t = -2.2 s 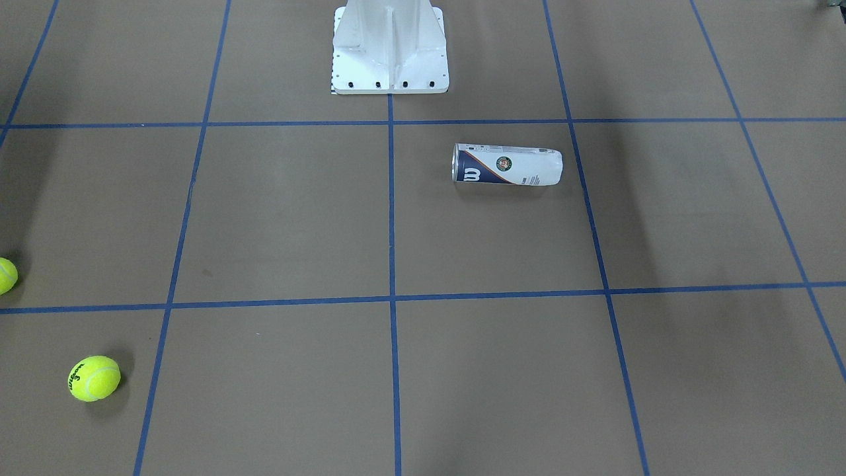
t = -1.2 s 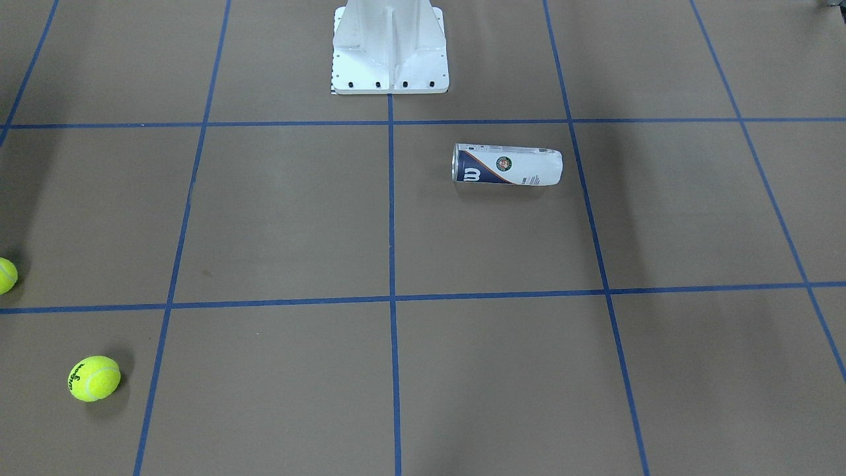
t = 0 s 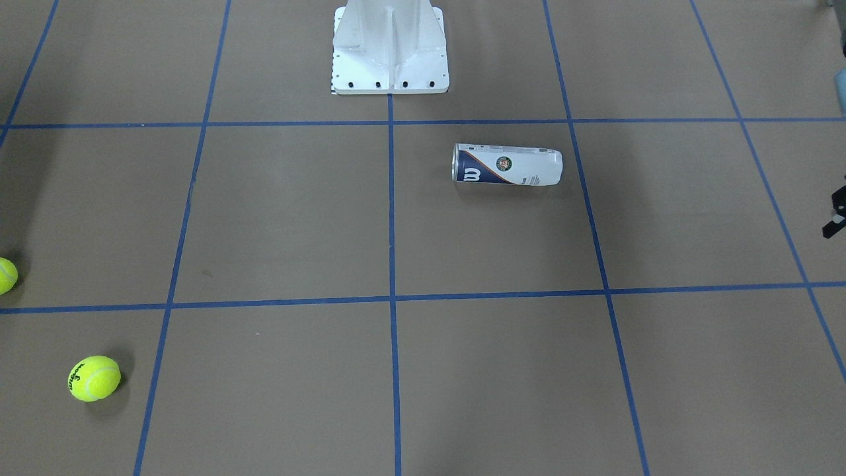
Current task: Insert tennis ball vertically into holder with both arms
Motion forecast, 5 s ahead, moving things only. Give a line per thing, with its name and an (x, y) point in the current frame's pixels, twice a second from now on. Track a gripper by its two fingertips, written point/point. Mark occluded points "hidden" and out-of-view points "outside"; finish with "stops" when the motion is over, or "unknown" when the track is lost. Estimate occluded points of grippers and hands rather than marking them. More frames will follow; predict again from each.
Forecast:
robot's left gripper: outside/(827, 235) (726, 285)/(678, 238) (594, 253)/(565, 202) (520, 212)/(504, 163) (508, 203)/(500, 156) (499, 193)/(493, 151) (484, 169)/(481, 131) (476, 169)/(475, 133) (472, 171)/(469, 135) (464, 179)/(460, 143) (462, 186)/(458, 151)

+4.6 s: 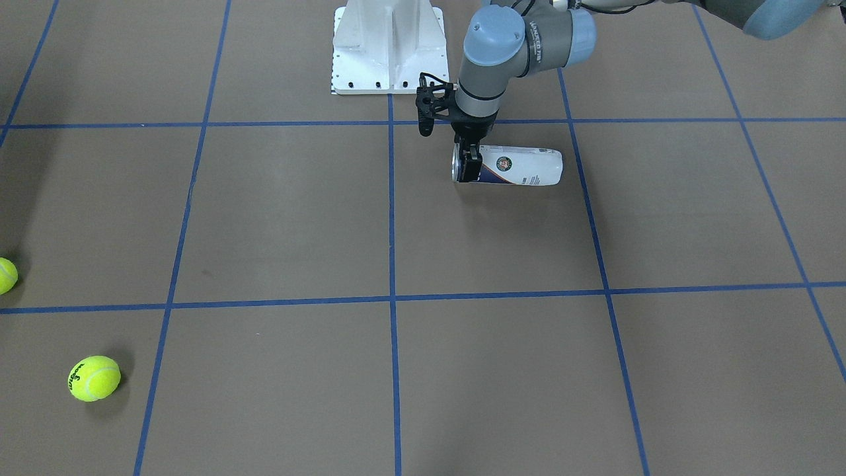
white and navy tennis ball can: (508, 165) (508, 166) (508, 166) (506, 166) (502, 165) (497, 163) (459, 140) (413, 115) (402, 143) (392, 170) (391, 187)
robot's left gripper: (463, 181)/(459, 145) (462, 186)/(458, 151) (463, 188)/(459, 153) (462, 189)/(459, 155) (462, 188)/(459, 158) (455, 184)/(453, 156) (422, 157)/(418, 128) (376, 118)/(365, 85) (347, 105)/(328, 67) (370, 161)/(346, 124) (395, 200)/(371, 165)

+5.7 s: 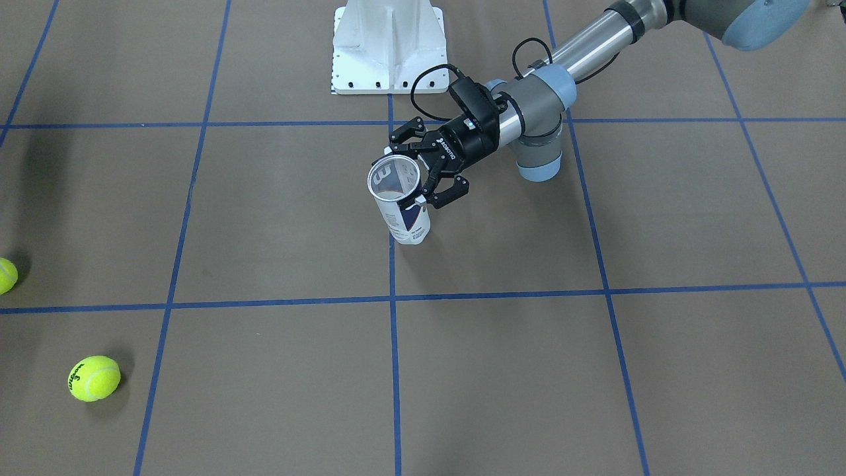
white and navy tennis ball can: (400, 200) (399, 199) (398, 198) (396, 195) (394, 191) (391, 188) (388, 187) (385, 187) (386, 190) stops
yellow tennis ball with bold lettering: (1, 275) (1, 275) (1, 275) (3, 276) (6, 277) (8, 277) (16, 268) (28, 257) (84, 233) (140, 209) (217, 184)
robot's left gripper: (397, 205)/(374, 171) (395, 204)/(372, 170) (395, 203)/(371, 169) (395, 203)/(371, 169) (394, 201)/(371, 166) (391, 191)/(368, 156) (385, 184)/(364, 147) (385, 189)/(365, 153) (387, 194)/(367, 158) stops
robot's right gripper: outside outside (16, 264)/outside (33, 266)/outside (35, 270)/outside (42, 272)/(6, 279) (43, 272)/(6, 281) (54, 253)/(13, 260) (97, 249)/(55, 253) (161, 212)/(119, 215) (236, 182)/(193, 184)

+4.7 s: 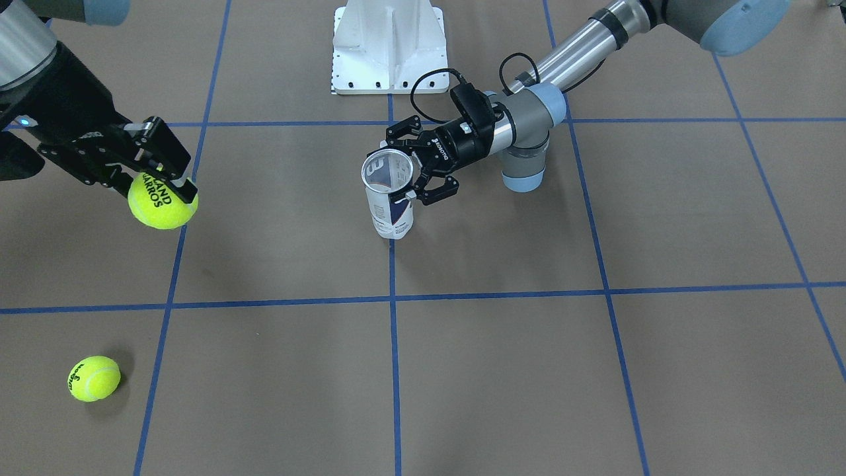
yellow tennis ball with bold lettering: (163, 200) (252, 173) (317, 159) (367, 149) (377, 149) (386, 150) (385, 157) (385, 164) (385, 172) (385, 187) (386, 204)
robot's right gripper: (189, 199)/(147, 202) (274, 174)/(231, 176) (355, 157)/(311, 157) (401, 157)/(358, 153) (416, 158)/(373, 154) (413, 155)/(371, 151) (412, 150)/(369, 145) (412, 141)/(361, 134) (413, 138)/(355, 131) (405, 138)/(348, 131) (366, 152)/(305, 147)

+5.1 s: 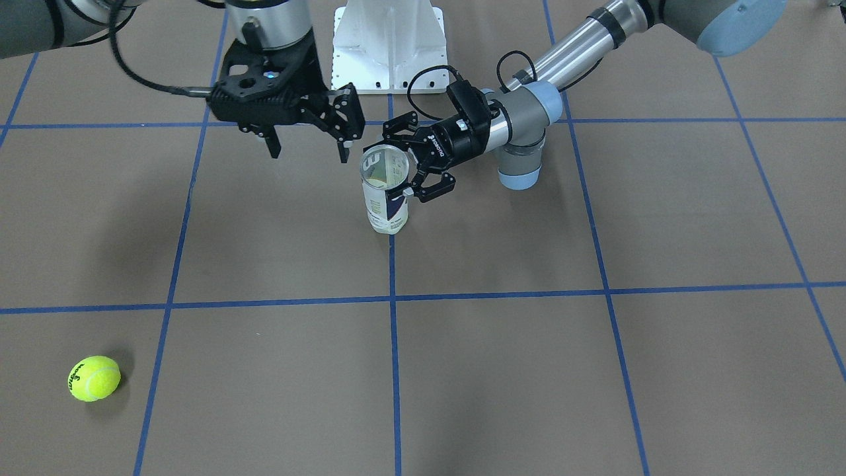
yellow tennis ball with script logo: (94, 378) (94, 378) (94, 378) (94, 378) (94, 378) (94, 378) (105, 369) (115, 360) (164, 310) (246, 226) (298, 180)
robot's right gripper: (344, 160)/(281, 156) (201, 219)/(128, 220) (98, 342)/(27, 350) (71, 391)/(6, 401) (109, 384)/(50, 392) (126, 370)/(70, 377) (130, 369)/(82, 375) (139, 365)/(97, 371) (188, 307)/(146, 310) (277, 217)/(235, 217) (343, 153)/(301, 152)

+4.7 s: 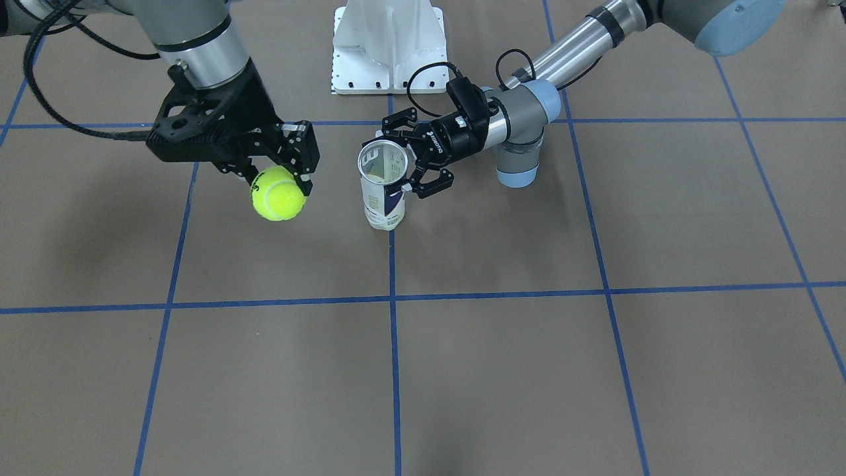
yellow tennis ball with script logo: (279, 193) (310, 171) (342, 149) (373, 127) (376, 145) (378, 165) (379, 177) stops
robot's left gripper: (384, 190)/(363, 151) (382, 188)/(362, 150) (381, 187)/(361, 149) (381, 187)/(361, 149) (381, 187)/(361, 148) (380, 186)/(360, 148) (379, 185)/(360, 147) (382, 186)/(360, 141) (377, 174)/(355, 128) (371, 158)/(349, 110) (388, 171)/(362, 122)
robot's right gripper: (306, 193)/(265, 193) (361, 135)/(319, 134) (384, 121)/(343, 121) (402, 125)/(360, 124) (411, 127)/(360, 126) (414, 122)/(355, 121) (396, 124)/(335, 124) (367, 134)/(304, 134) (354, 139)/(290, 139) (293, 162)/(226, 164) (135, 224)/(60, 228)

